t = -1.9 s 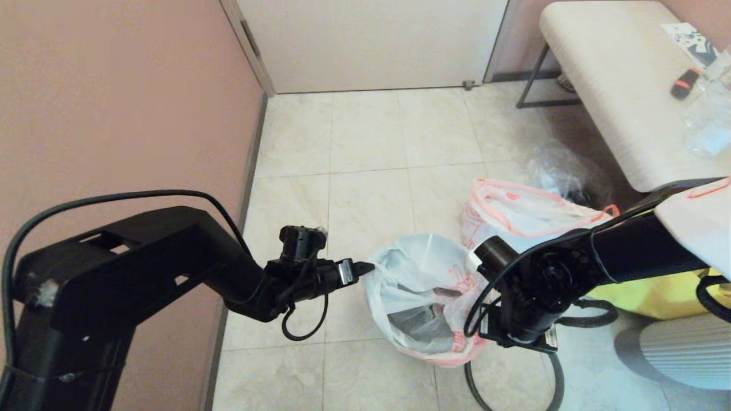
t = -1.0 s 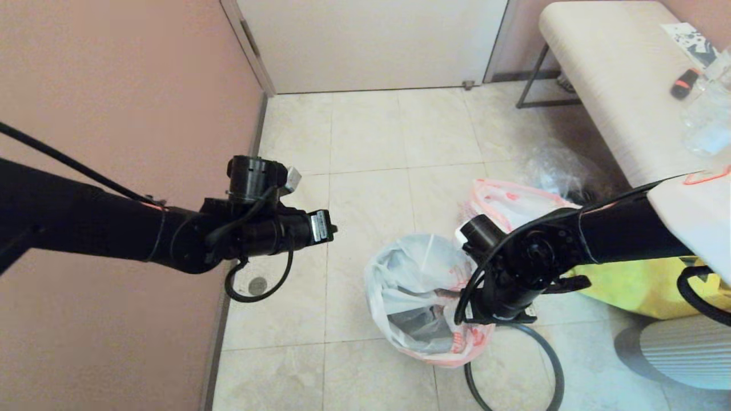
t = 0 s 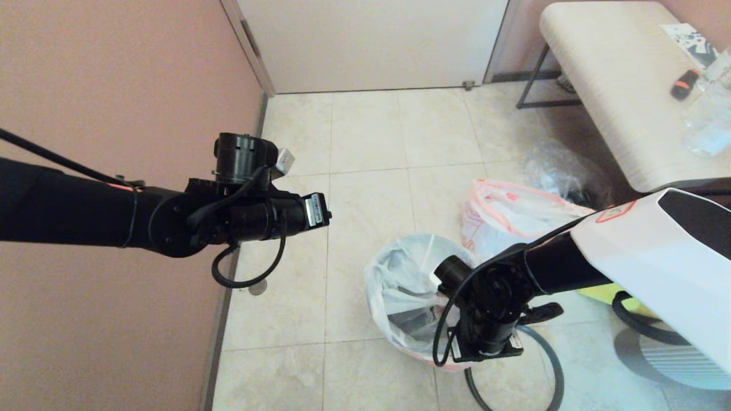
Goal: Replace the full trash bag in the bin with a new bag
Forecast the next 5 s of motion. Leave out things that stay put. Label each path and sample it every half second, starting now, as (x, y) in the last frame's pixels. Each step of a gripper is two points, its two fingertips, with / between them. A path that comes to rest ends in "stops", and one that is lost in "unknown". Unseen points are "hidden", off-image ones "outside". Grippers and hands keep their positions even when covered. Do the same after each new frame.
white trash bag with red print: (427, 301) (426, 300) (425, 294) (423, 287) stops
round trash bin: (424, 299) (424, 299) (423, 294) (421, 287) stops
robot's left gripper: (329, 215)/(330, 215) (330, 218)/(331, 218) (352, 225)/(353, 224) (349, 265)/(349, 265) (300, 307)/(300, 307) (295, 323)/(295, 323) (284, 319)/(285, 319) (297, 333)/(297, 333) (312, 353)/(313, 353) (316, 357)/(317, 357) (313, 351)/(313, 351)
robot's right gripper: (476, 354)/(477, 354) (474, 350)/(475, 350) (482, 339)/(483, 339) (482, 298)/(483, 298) (500, 290)/(500, 291) (467, 269)/(468, 269) (425, 253)/(426, 253) (432, 289)/(433, 288) (432, 301)/(432, 301) (426, 294)/(427, 294) (536, 322)/(537, 322)

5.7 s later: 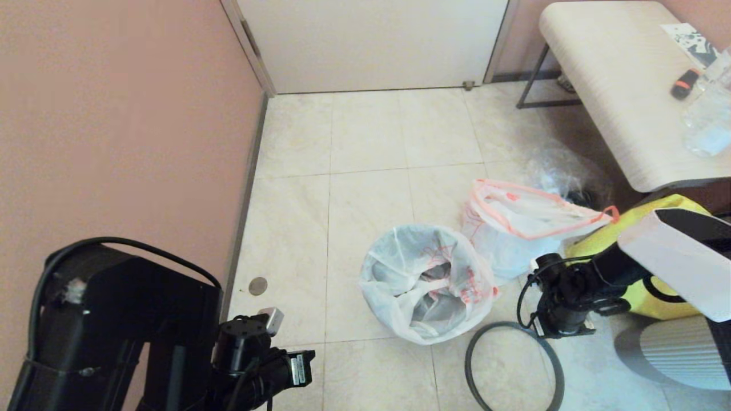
grey bin ring: (514, 370) (514, 370) (514, 370) (514, 370) (521, 372) (560, 334) (540, 280) (480, 265) (422, 259) (423, 270) (428, 271)
robot's right gripper: (556, 332)/(557, 332) (549, 346)/(561, 342) (538, 346)/(563, 335) (551, 350)/(558, 345) (566, 354)/(567, 353) (619, 315)/(620, 315) (631, 260)/(632, 259) (528, 237)/(529, 237) (472, 248)/(473, 248) (481, 262)/(482, 262) (487, 260)/(488, 260)

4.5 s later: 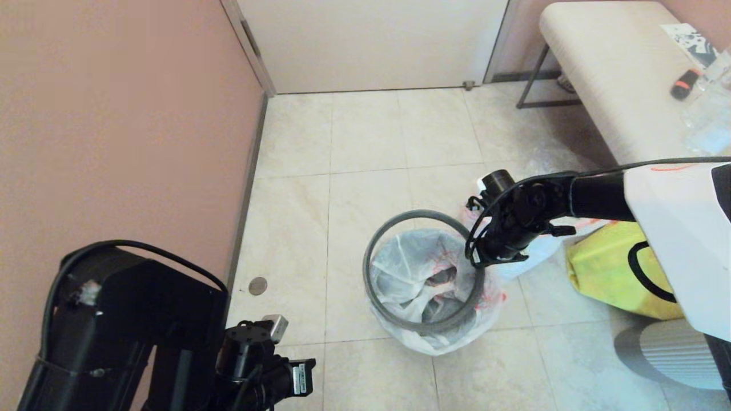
grey bin ring: (424, 271) (428, 271) (426, 282) (424, 283) (422, 284) (416, 286) (414, 288) (421, 290) (423, 294) (418, 293) (415, 290)
white trash bag with red print: (434, 292) (431, 290) (433, 295) (429, 295) (426, 296) (425, 297) (426, 299) stops
robot's right gripper: (482, 262)/(483, 262) (487, 261)/(488, 261) (485, 274)/(486, 274) (482, 275)/(483, 275) (481, 271)/(482, 271) (477, 277)/(478, 277) (475, 278)/(476, 278) (483, 277)/(484, 277) (482, 283)/(483, 283) (475, 279)/(476, 279) (466, 278)/(467, 278)

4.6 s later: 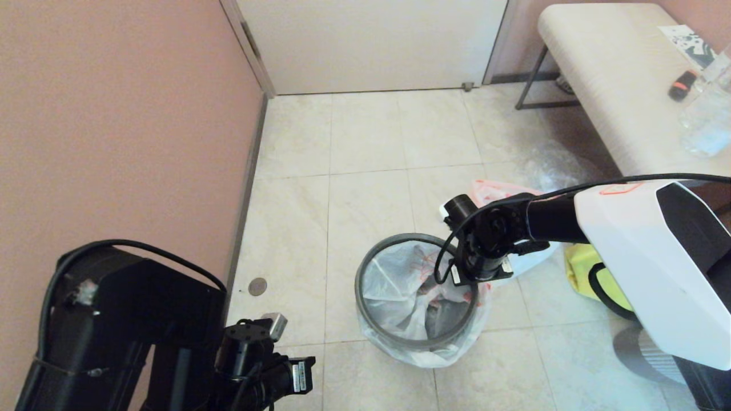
robot's right gripper: (472, 278)/(473, 278) (466, 278)/(467, 278) (454, 279)/(474, 275) (452, 280)/(490, 274) (457, 292)/(502, 284) (464, 301)/(511, 292) (468, 310)/(518, 301) (458, 304)/(509, 295) (453, 289)/(504, 283) (464, 285)/(486, 283) (475, 284)/(476, 283)

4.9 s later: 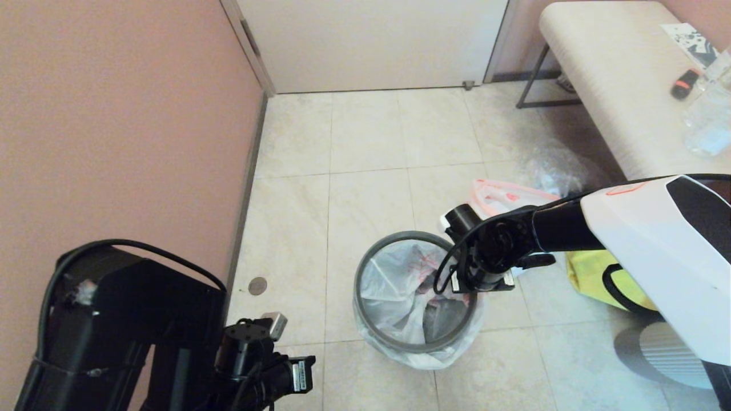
grey bin ring: (416, 292) (416, 296) (416, 297) (415, 295) (415, 294) (416, 297) (415, 305) (413, 307) (411, 305) (409, 302) (413, 299)

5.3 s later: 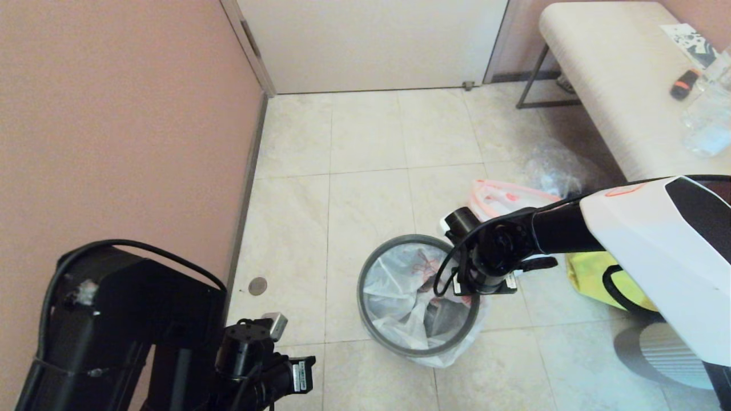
robot's left gripper: (312, 360)/(313, 360) (312, 360)/(313, 360) (312, 360)/(313, 360) (312, 361)/(312, 361) (320, 314)/(321, 314) (358, 264)/(359, 264) (362, 265)/(362, 265) (366, 270)/(366, 271) (365, 279)/(366, 279) (361, 272)/(361, 272) (331, 238)/(332, 238)
robot's right gripper: (478, 286)/(480, 286) (473, 284)/(475, 284) (459, 284)/(481, 282) (464, 295)/(488, 294) (458, 283)/(459, 283) (461, 289)/(462, 289) (446, 293)/(447, 293) (444, 299)/(445, 299) (443, 299)/(443, 299) (444, 299)/(445, 299) (472, 263)/(473, 263)

